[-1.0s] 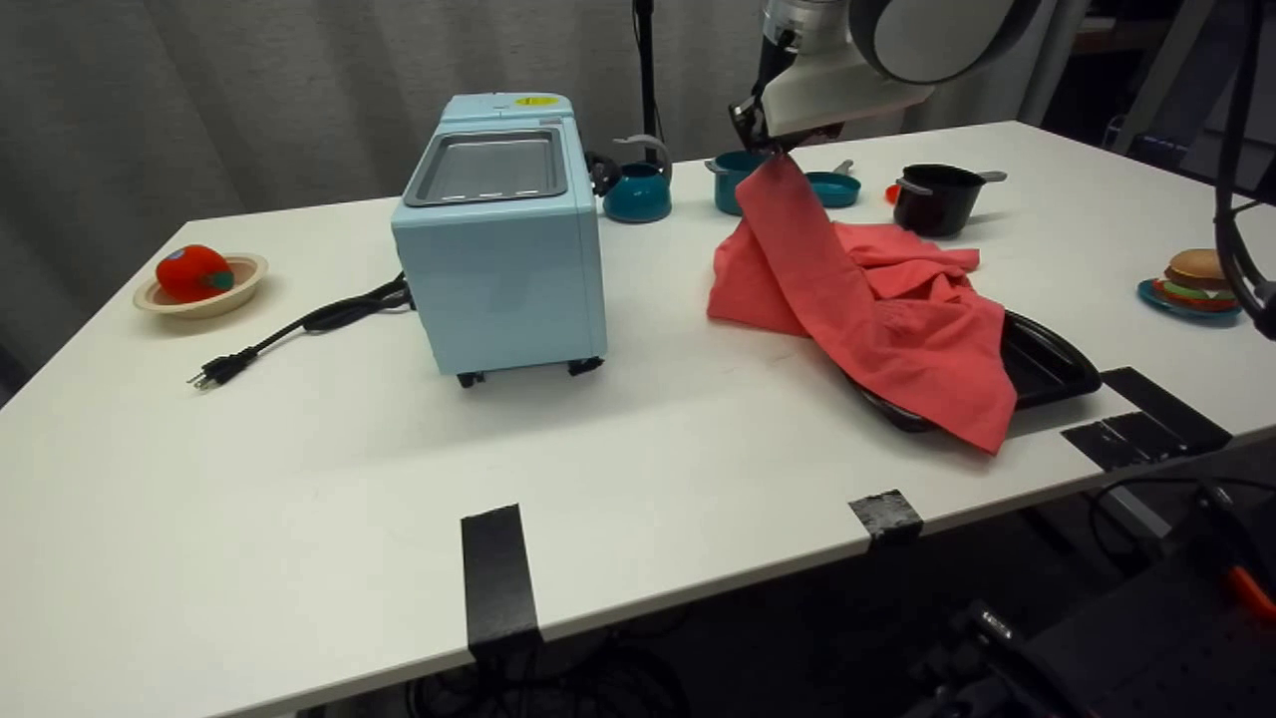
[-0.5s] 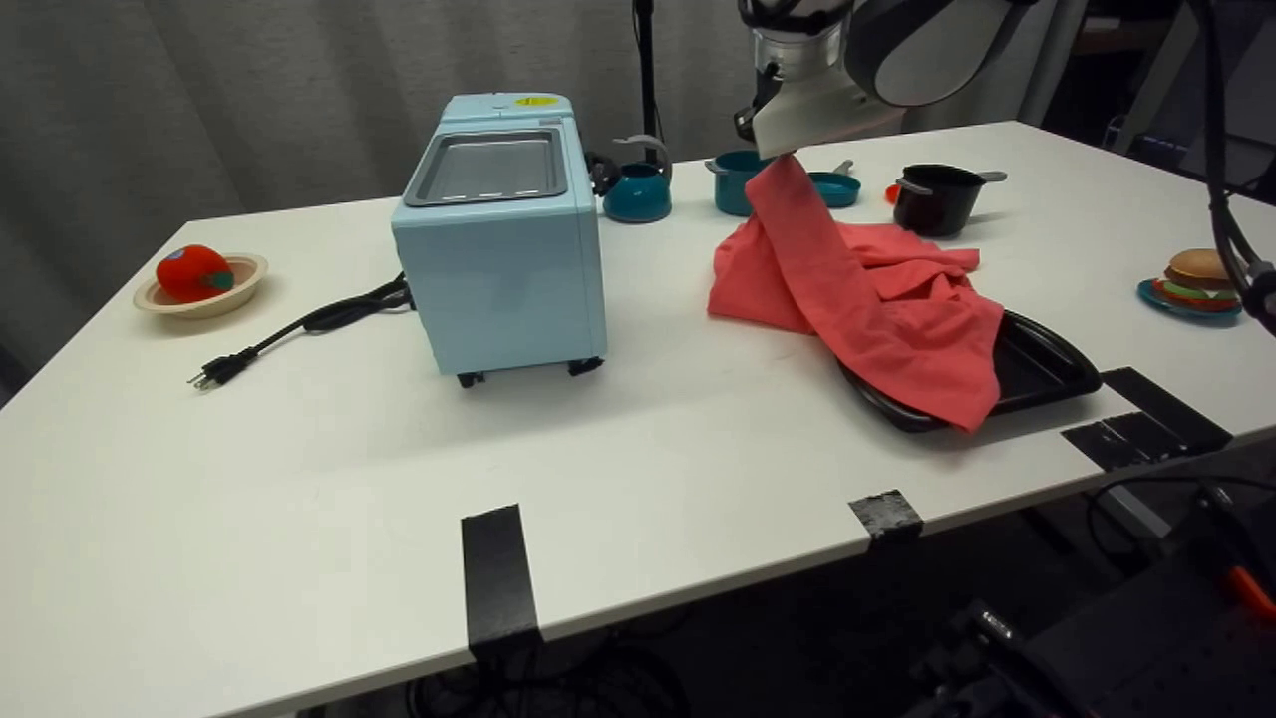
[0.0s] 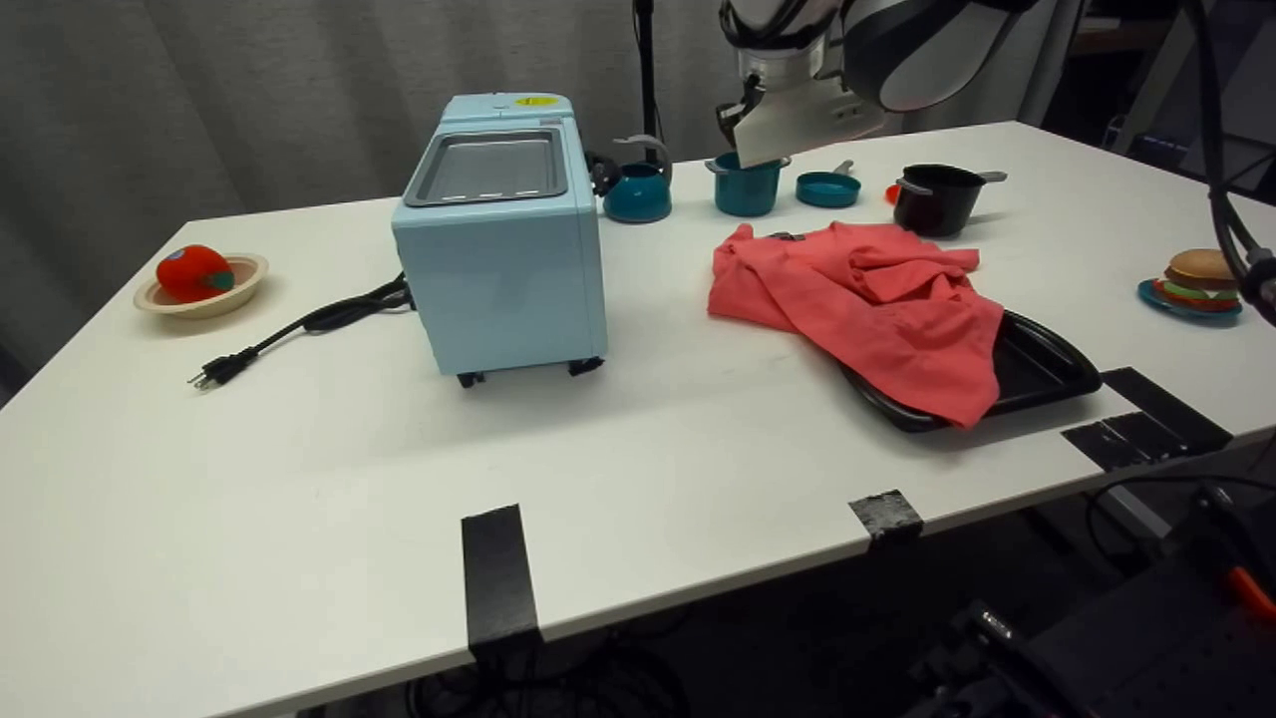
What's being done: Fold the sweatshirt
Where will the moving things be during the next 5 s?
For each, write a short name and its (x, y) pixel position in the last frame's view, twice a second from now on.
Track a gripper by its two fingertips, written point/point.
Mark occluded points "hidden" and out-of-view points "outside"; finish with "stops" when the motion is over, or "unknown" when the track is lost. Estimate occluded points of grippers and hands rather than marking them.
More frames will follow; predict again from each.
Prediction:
red sweatshirt: (867, 307) (867, 307) (867, 307) (867, 307) (867, 307) (867, 307) (866, 306) (862, 301) (857, 295) (853, 288) (849, 282)
gripper: (797, 139)/(754, 151) (830, 192)/(756, 214) (886, 251)/(804, 281) (926, 294)/(844, 327) (942, 317)/(862, 347) (920, 357)/(850, 381) (896, 349)/(867, 358) (880, 346)/(877, 347) (868, 309)/(865, 309) (874, 229)/(872, 230) (893, 179)/(890, 179)

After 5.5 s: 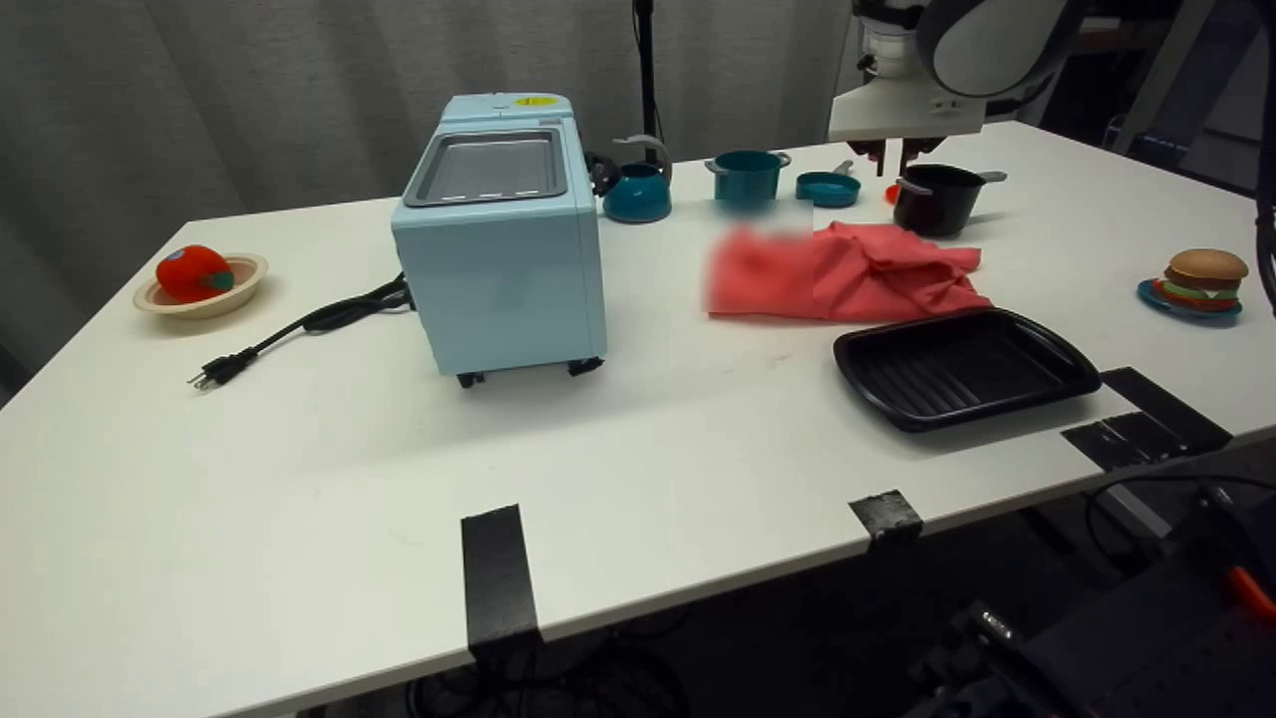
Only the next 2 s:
gripper: (899, 169)/(879, 170) (913, 155)/(854, 152) (915, 143)/(841, 140) (972, 73)/(883, 77) outside

